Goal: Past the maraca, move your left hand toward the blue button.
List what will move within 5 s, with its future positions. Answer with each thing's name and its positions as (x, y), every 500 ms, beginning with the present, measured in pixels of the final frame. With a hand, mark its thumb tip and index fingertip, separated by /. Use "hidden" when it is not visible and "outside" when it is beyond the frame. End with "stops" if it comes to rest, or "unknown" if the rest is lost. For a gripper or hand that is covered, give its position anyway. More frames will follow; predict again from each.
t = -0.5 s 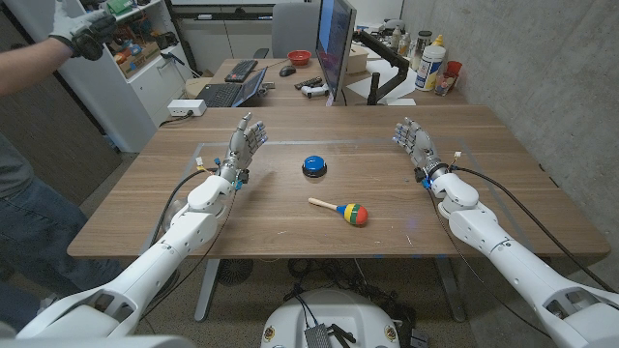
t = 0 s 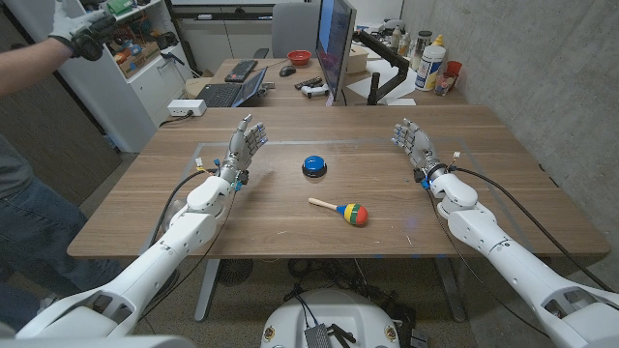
left robot hand: (251, 115)/(262, 124) (251, 116)/(262, 125) (251, 117)/(261, 126) (253, 117)/(259, 121) (256, 118)/(256, 117) (259, 117)/(255, 112) (261, 114)/(261, 106) (265, 111)/(264, 101) (272, 110)/(269, 96) (280, 112)/(277, 92) (290, 115)/(286, 91)

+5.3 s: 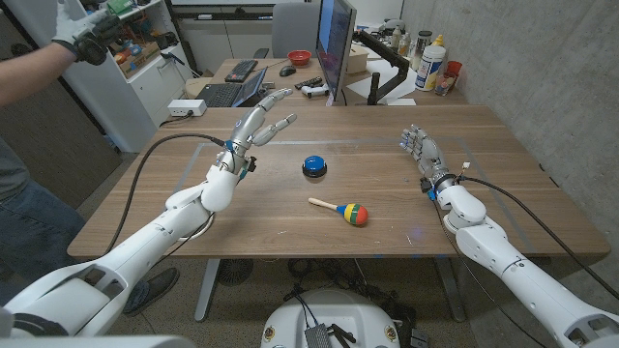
left robot hand: (295, 116)/(292, 91) (308, 123)/(306, 96) (318, 129)/(316, 103) (324, 134)/(322, 109) (328, 138)/(327, 115) (333, 144)/(332, 121) (336, 150)/(335, 128) (337, 153)/(336, 134) (334, 159)/(334, 140) (328, 165)/(327, 145) (327, 166)/(328, 148)
gloved human hand on the left: outside (17, 17)/(26, 1) (23, 21)/(34, 5) (29, 25)/(41, 10) (37, 30)/(49, 16) (42, 36)/(55, 22) (46, 40)/(58, 28) (42, 43)/(55, 33) (33, 45)/(47, 38) (26, 45)/(41, 38) (19, 43)/(30, 35)
gloved human hand on the right: (61, 1)/(107, 10) (64, 0)/(108, 9) (62, 0)/(108, 7) (62, 0)/(108, 5) (63, 0)/(109, 5) (64, 0)/(109, 5) (62, 0)/(108, 4) (58, 0)/(104, 2) (52, 0)/(98, 1) (45, 0)/(91, 0) (33, 0)/(80, 0)

